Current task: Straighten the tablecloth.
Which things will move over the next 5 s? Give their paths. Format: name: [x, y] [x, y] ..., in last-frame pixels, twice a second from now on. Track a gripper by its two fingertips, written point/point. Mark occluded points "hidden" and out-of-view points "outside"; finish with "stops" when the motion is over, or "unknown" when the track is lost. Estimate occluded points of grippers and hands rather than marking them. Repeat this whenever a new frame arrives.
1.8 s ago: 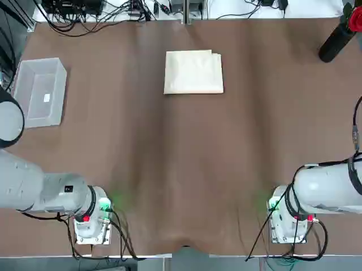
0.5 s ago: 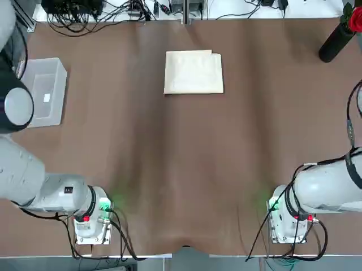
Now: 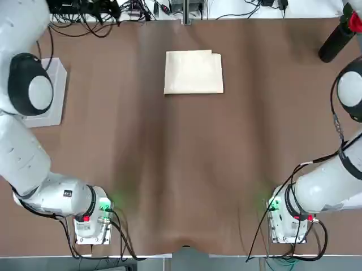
left gripper: [119, 27]/[112, 23] [140, 41]/[129, 39] [160, 53]/[145, 53] [170, 54]/[156, 56] [175, 57]/[161, 59] [176, 59]/[167, 61] [174, 59]/[171, 59] [173, 57]/[171, 58] [172, 56]/[170, 57] [173, 58]/[171, 59] [177, 65]/[175, 65]
right gripper: outside outside [232, 24]/[241, 23] [217, 46]/[225, 47] [216, 52]/[223, 54] [214, 56]/[219, 57] [215, 56]/[217, 57] stops

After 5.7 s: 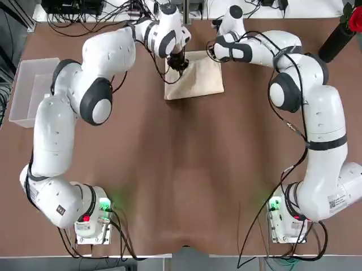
cream tablecloth: [194, 75] [194, 76] [196, 81] [199, 91] [199, 97] stops
left gripper: [182, 74]/[180, 75] [184, 86]/[181, 87] [184, 99]/[182, 99] [184, 111]/[182, 112] [187, 114]/[177, 109] [178, 83]/[161, 76] [148, 38]/[131, 34] [111, 10]/[98, 14] outside outside outside
right gripper: [213, 56]/[215, 58] [213, 56]/[215, 58] [213, 56]/[215, 58] [213, 56]/[215, 58] [212, 56]/[218, 58] [214, 51]/[224, 53] [223, 44]/[234, 45] [223, 53]/[234, 55] [220, 64]/[230, 68] [217, 76]/[226, 80] [215, 84]/[223, 87]

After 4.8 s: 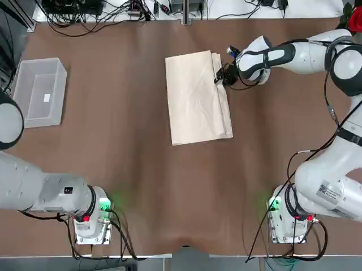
cream tablecloth: [199, 98] [199, 98] [201, 96] [212, 92] [231, 92] [248, 91] [256, 92] [259, 93] stops
right gripper: [215, 83]/[224, 87] [214, 85]/[220, 87] [216, 84]/[217, 84] [228, 80]/[229, 81] [248, 81]/[249, 83] [265, 81]/[266, 83] [272, 81]/[273, 83] [276, 80]/[277, 82] [278, 78]/[280, 80] [281, 76]/[283, 80] [277, 79]/[281, 82]

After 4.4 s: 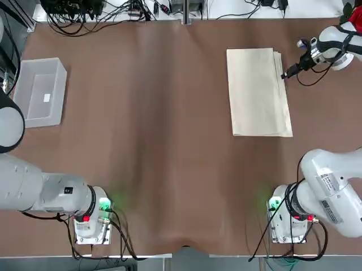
cream tablecloth: [259, 93] [259, 93] [259, 93] [259, 93] [259, 93] [258, 92] [257, 91] [255, 91] [251, 91] [238, 92] [228, 93]
right gripper: [282, 76]/[283, 79] [278, 78]/[281, 81] [274, 81]/[279, 84] [272, 82]/[278, 84] [271, 82]/[273, 84] [270, 78]/[272, 81] [254, 73]/[255, 75] [234, 68]/[235, 70] [213, 65]/[214, 66] [188, 66]/[192, 67] [174, 64]/[181, 65]

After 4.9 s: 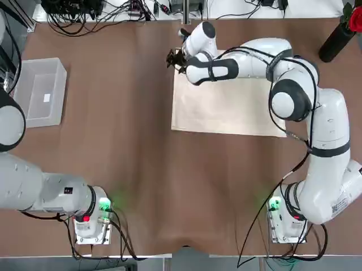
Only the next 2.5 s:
right gripper: [167, 67]/[174, 68] [200, 50]/[210, 51] [232, 34]/[247, 34] [265, 17]/[283, 18] [290, 12]/[311, 13] [316, 8]/[338, 8]

